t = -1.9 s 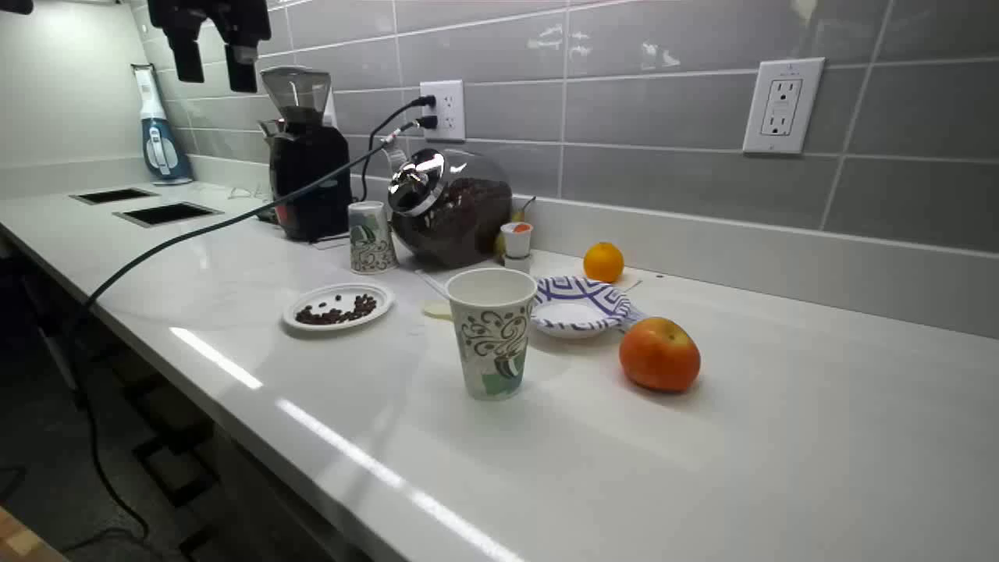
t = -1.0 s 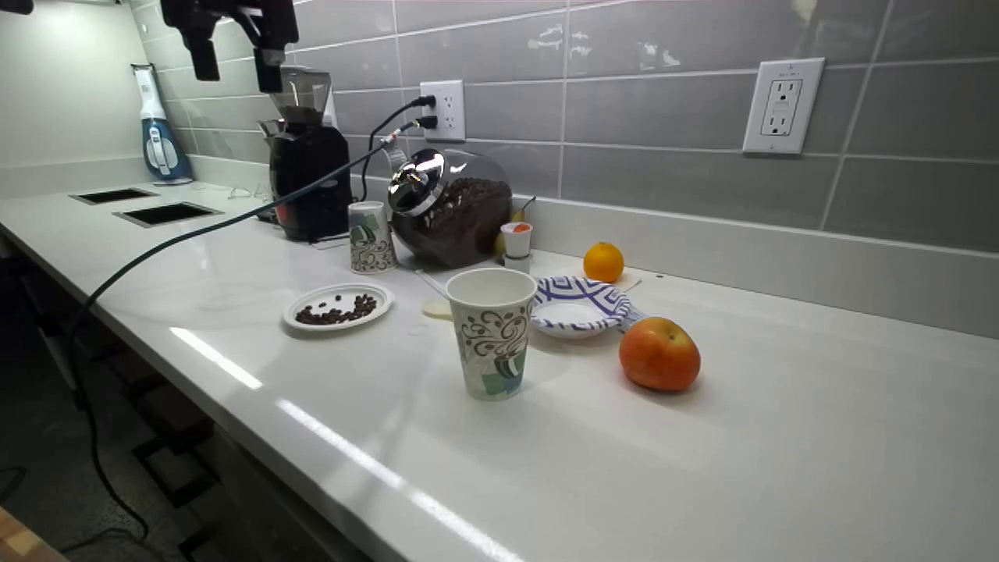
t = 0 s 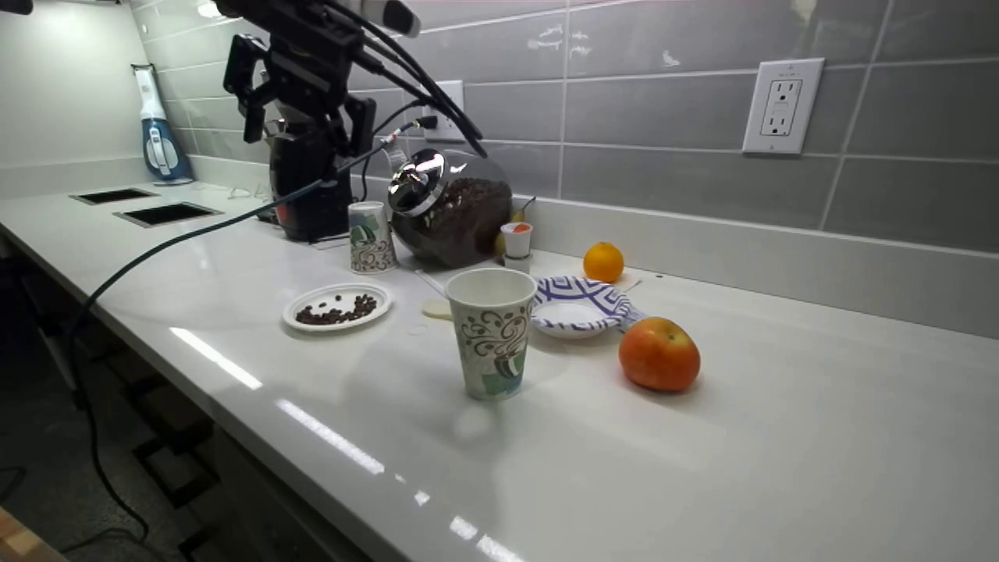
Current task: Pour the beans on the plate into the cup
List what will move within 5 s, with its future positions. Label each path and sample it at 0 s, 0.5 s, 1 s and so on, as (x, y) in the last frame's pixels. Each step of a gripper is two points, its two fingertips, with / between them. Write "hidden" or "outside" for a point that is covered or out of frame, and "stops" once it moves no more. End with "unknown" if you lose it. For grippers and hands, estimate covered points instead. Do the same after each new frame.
blue patterned paper bowl: (573, 306) (573, 306) (572, 306) (567, 305) (562, 303) (553, 297) (546, 296) (551, 283) stops
gripper: (325, 178)/(256, 142) (338, 192)/(266, 159) (371, 236)/(303, 207) (397, 272)/(336, 246) (402, 289)/(346, 265) (403, 294)/(348, 268) (405, 290)/(351, 265) (399, 295)/(346, 269) (394, 303)/(341, 276) (391, 303)/(341, 279) (382, 305)/(342, 284)

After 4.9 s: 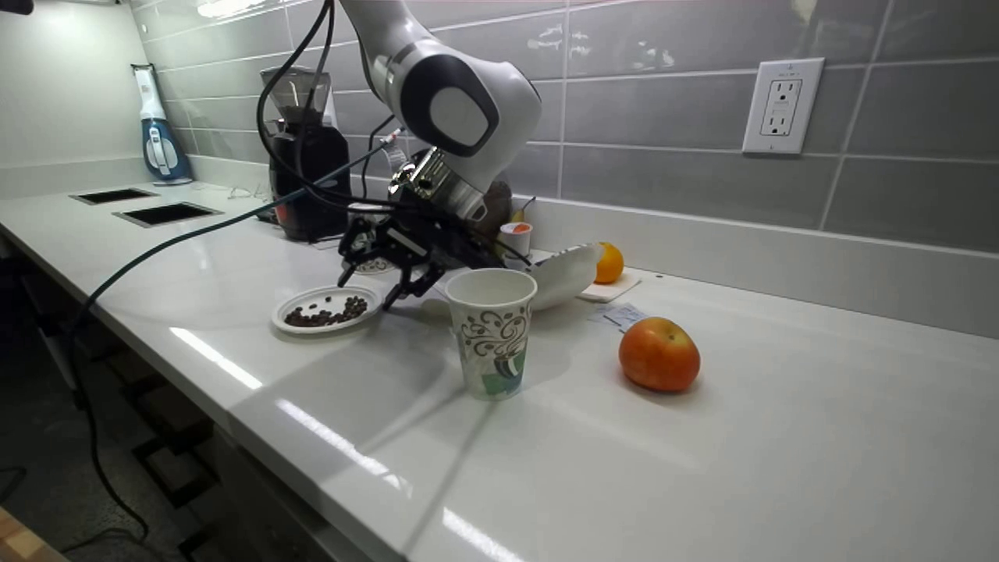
white paper plate: (326, 311) (320, 311) (315, 312) (309, 312) (306, 312) (300, 312) (295, 314) (297, 317) (297, 317) (303, 310) (311, 301)
coffee beans: (328, 314) (323, 314) (318, 315) (313, 315) (309, 317) (303, 318) (297, 322) (297, 323) (297, 323) (303, 315) (307, 307)
gripper: (383, 305)/(342, 284) (378, 307)/(343, 288) (374, 307)/(345, 291) (370, 307)/(347, 294) (366, 309)/(346, 298) (361, 310)/(346, 302) (355, 309)/(349, 305) (353, 307)/(351, 306) (352, 306)/(350, 305) (353, 291)/(351, 290) (356, 273)/(354, 271)

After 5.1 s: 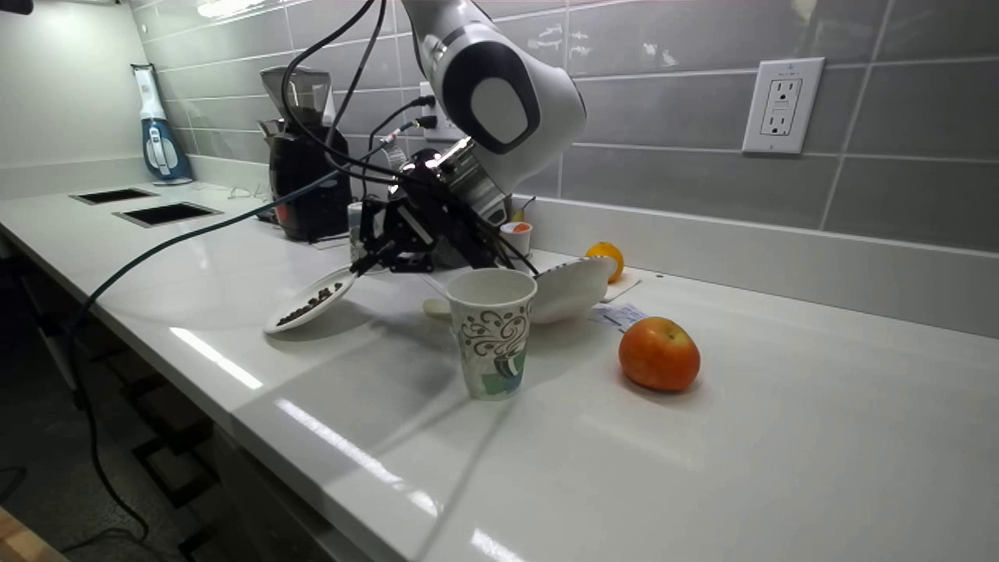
white paper plate: (312, 300) (317, 301) (319, 300) (322, 289) (324, 262) (327, 235) (332, 211) (332, 180) (331, 145) (363, 111) (407, 95)
coffee beans: (307, 306) (299, 313) (300, 311) (300, 301) (303, 273) (306, 245) (312, 220) (311, 187) (307, 151) (338, 117) (381, 101)
blue patterned paper bowl: (562, 292) (571, 293) (573, 295) (573, 298) (575, 302) (577, 305) (583, 315) stops
gripper: (356, 272)/(354, 270) (361, 275)/(360, 273) (363, 275)/(362, 273) (362, 266)/(361, 264) (365, 248)/(364, 246) (370, 221)/(369, 218) (379, 197)/(378, 194) (380, 161)/(379, 158) (373, 124)/(372, 122) (401, 79)/(400, 76) (461, 73)/(460, 69)

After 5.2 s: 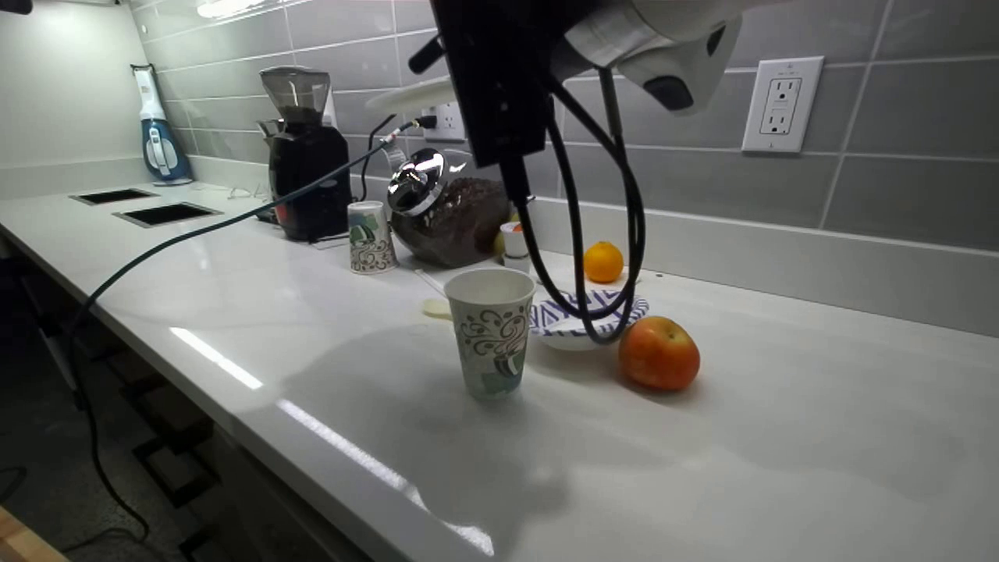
white paper plate: (425, 95) (482, 127) (508, 147) (532, 165) (557, 189) (580, 227) (593, 257) (599, 273) stops
coffee beans: (398, 100) (455, 132) (481, 151) (504, 169) (530, 194) (553, 233) (565, 263) (571, 281) (571, 289) (565, 294) (562, 300)
gripper: (471, 75)/(470, 72) (523, 101)/(522, 98) (552, 113)/(551, 110) (565, 131)/(564, 127) (600, 168)/(599, 164) (633, 204)/(633, 200) (624, 239)/(624, 236) (630, 254)/(629, 251) (630, 261)/(629, 258) (622, 268)/(621, 266) (620, 255)/(619, 253)

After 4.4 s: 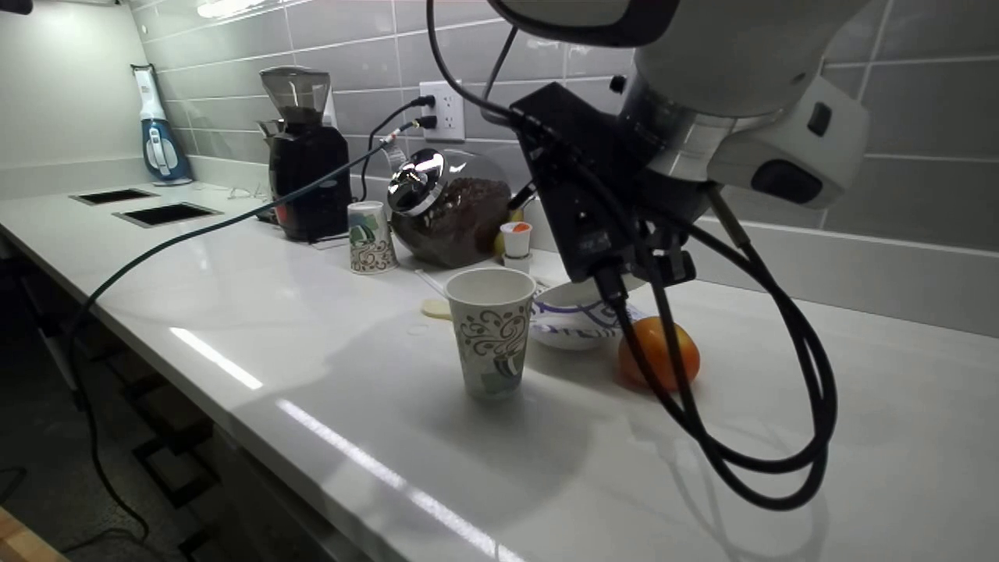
white paper plate: (595, 283) (594, 278) (593, 275) (592, 276) (593, 279) (596, 271) (592, 269) (592, 263) (587, 252) (582, 241) (589, 198)
coffee beans: (565, 293) (563, 299) (560, 304) (556, 313) (555, 324) stops
gripper: (623, 269)/(622, 267) (620, 259)/(619, 257) (619, 242)/(618, 240) (611, 243)/(610, 241) (615, 238)/(613, 237) (616, 227)/(614, 226) (603, 223)/(602, 222) (599, 212)/(597, 212) (589, 198)/(587, 198) (579, 190)/(577, 190) (574, 146)/(572, 146)

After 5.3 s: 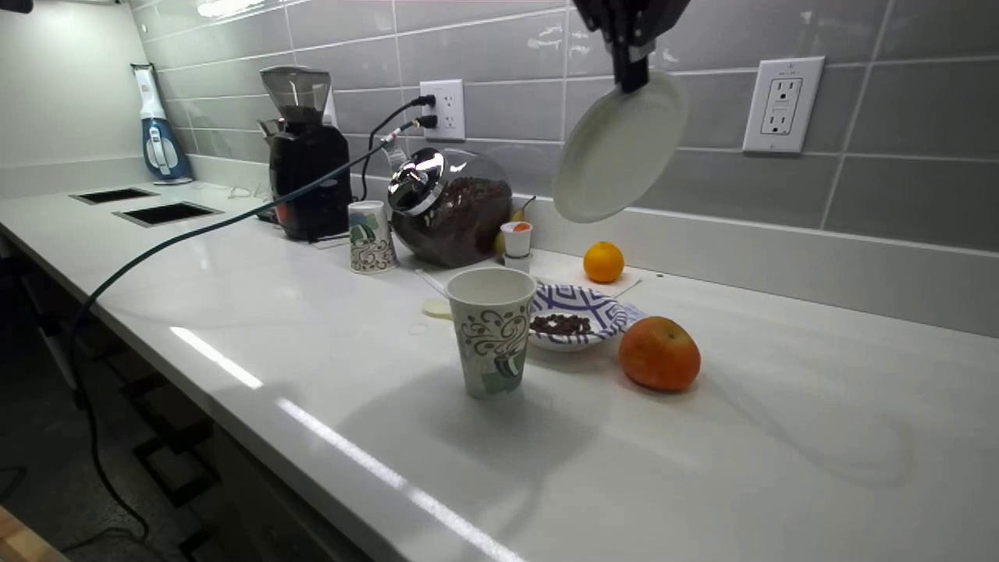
white paper plate: (620, 147) (774, 153) (776, 156) (791, 122) (832, 112) (845, 156) (824, 196) (804, 236) (786, 318) (780, 350) (779, 353)
gripper: (636, 86)/(634, 85) (820, 103)/(818, 100) (814, 101)/(811, 98) (834, 61)/(831, 58) (899, 56)/(896, 53) (913, 121)/(912, 117) (900, 143)/(899, 140) (862, 219)/(860, 216) (856, 250)/(853, 241) (840, 261)/(820, 206) (898, 197)/(823, 118)

